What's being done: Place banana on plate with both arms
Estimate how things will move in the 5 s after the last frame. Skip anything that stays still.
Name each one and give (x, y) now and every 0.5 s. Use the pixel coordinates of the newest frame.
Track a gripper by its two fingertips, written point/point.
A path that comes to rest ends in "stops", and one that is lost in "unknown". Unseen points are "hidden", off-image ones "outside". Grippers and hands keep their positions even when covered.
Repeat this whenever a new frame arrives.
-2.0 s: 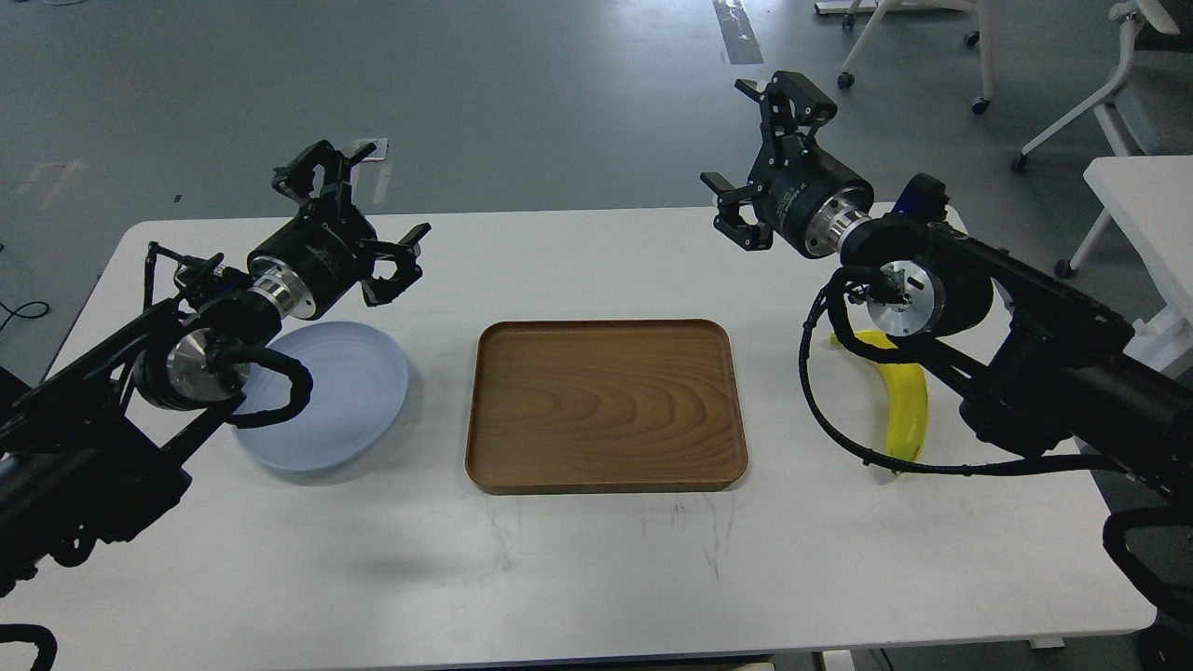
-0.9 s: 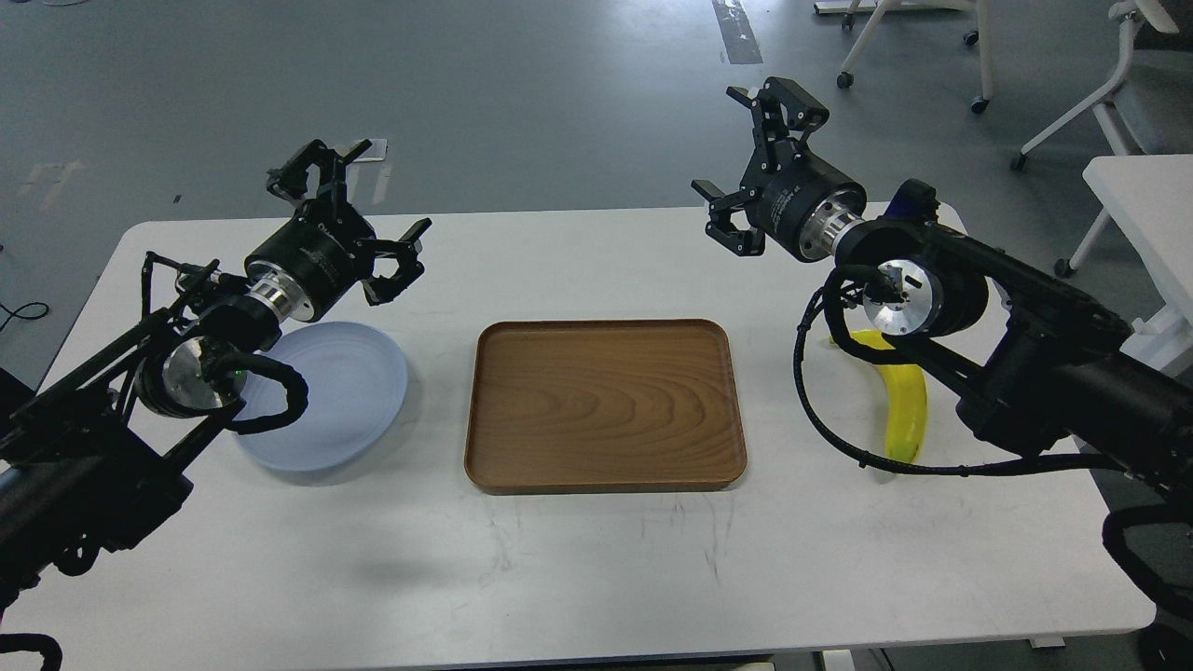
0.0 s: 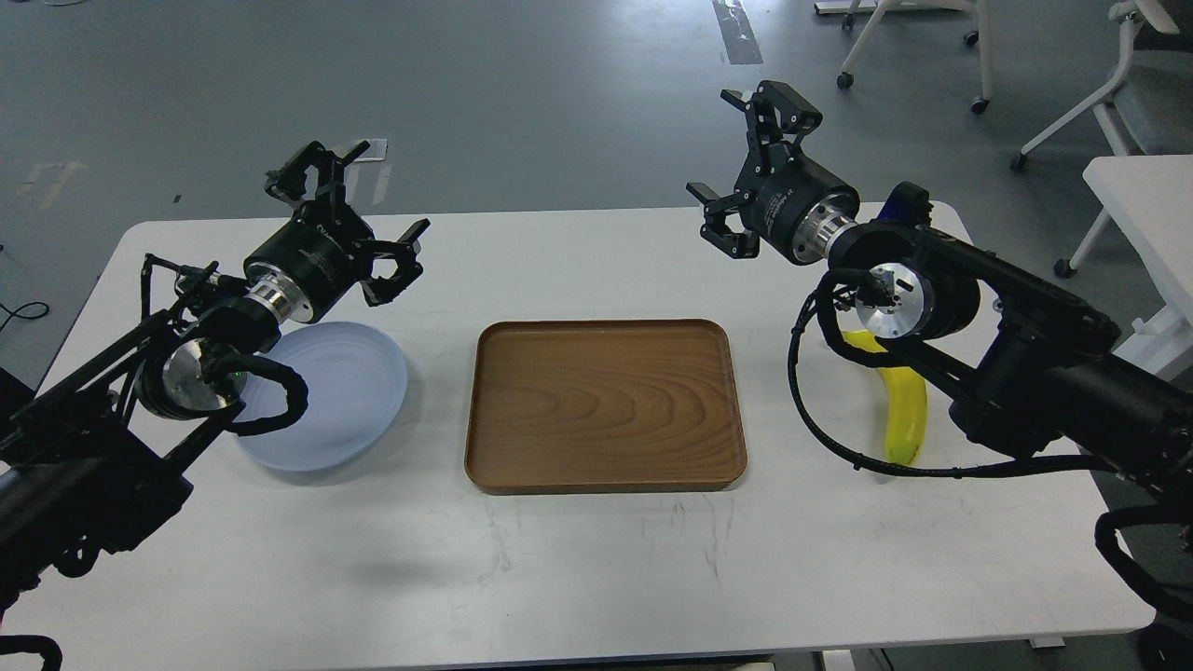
light blue plate: (321, 397) (321, 397) (321, 397) (321, 397) (321, 397) (321, 397) (321, 397) (312, 397) (314, 400) (331, 354) (402, 347)
robot's left gripper: (358, 141)/(417, 211) (361, 147)/(417, 217) (381, 173)/(348, 217) (344, 294)/(281, 299) (279, 351)/(212, 354) (272, 378)/(207, 384) (266, 393)/(218, 399) (248, 398)/(228, 402) (240, 392)/(240, 392) (252, 339)/(252, 339) (318, 280)/(318, 280)
robot's right gripper: (729, 95)/(694, 179) (729, 95)/(694, 179) (745, 97)/(710, 180) (791, 92)/(754, 175) (793, 94)/(756, 176) (793, 95)/(757, 177) (794, 95)/(758, 178) (796, 95)/(760, 177) (799, 99)/(762, 181) stops

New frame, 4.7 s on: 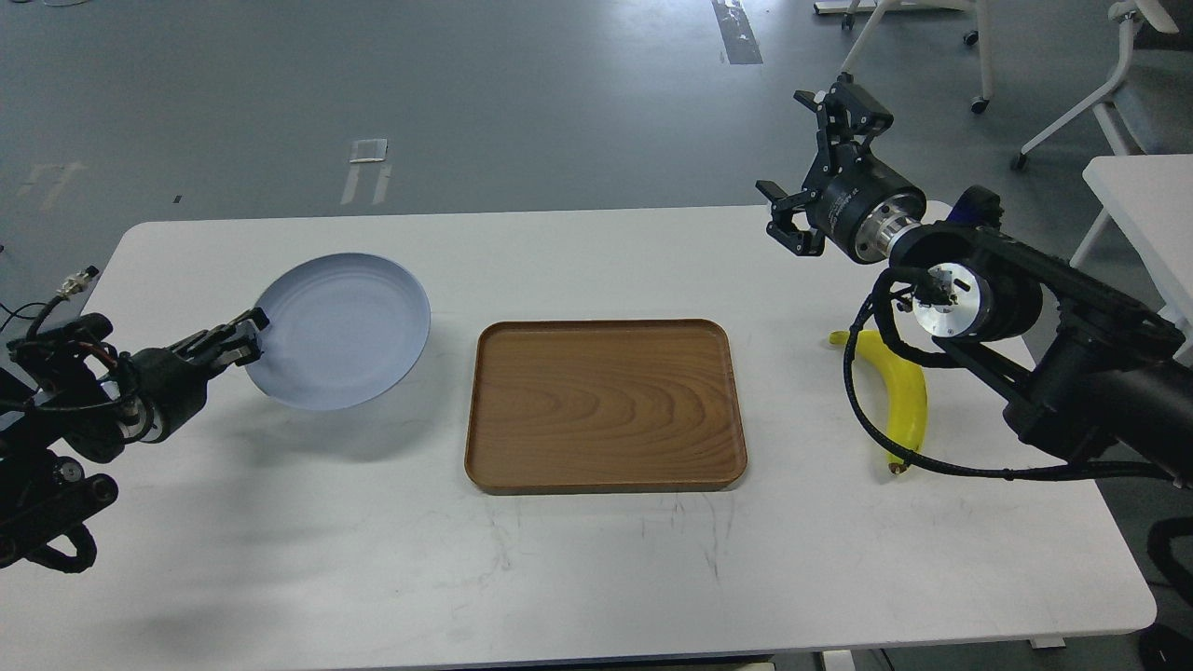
light blue plate: (337, 332) (464, 361) (578, 391) (589, 396) (601, 401) stops
yellow banana: (897, 390) (897, 390) (897, 390) (897, 390) (897, 390) (897, 390) (897, 390) (897, 390) (897, 390) (897, 374) (847, 298)
robot's left gripper: (269, 307)/(269, 307) (384, 252)/(384, 252) (524, 335)/(524, 335) (529, 342)/(529, 342) (558, 345)/(554, 343) (576, 334)/(523, 321) (408, 31)/(421, 110) (416, 74)/(453, 159) (400, 84)/(439, 166) (385, 88)/(423, 169) (380, 88)/(417, 169)
robot's right gripper: (802, 96)/(764, 178) (820, 90)/(781, 172) (868, 71)/(825, 155) (881, 65)/(837, 149) (881, 66)/(836, 150) (880, 69)/(836, 152) (876, 113)/(901, 170) (932, 263)/(1001, 258) (893, 368)/(953, 358) (917, 378)/(924, 377) (859, 292)/(862, 292)

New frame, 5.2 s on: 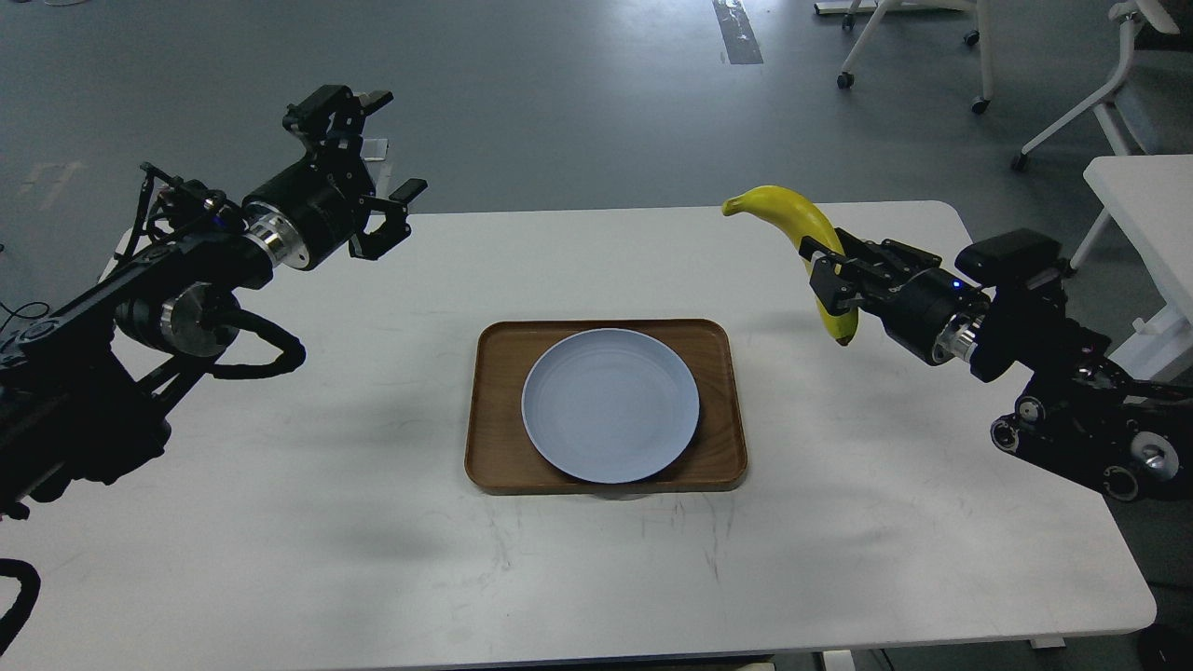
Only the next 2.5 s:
yellow banana: (811, 250) (711, 315) (658, 347) (643, 373) (626, 391) (626, 391)
robot's left gripper: (380, 87)/(417, 168) (372, 84)/(409, 165) (367, 82)/(405, 163) (356, 75)/(396, 157) (362, 72)/(404, 154) (381, 85)/(427, 164)
robot's right gripper: (812, 243)/(815, 243) (711, 307)/(713, 305) (656, 345)/(664, 339) (635, 374)/(684, 335) (649, 233)/(707, 217) (766, 40)/(745, 128)

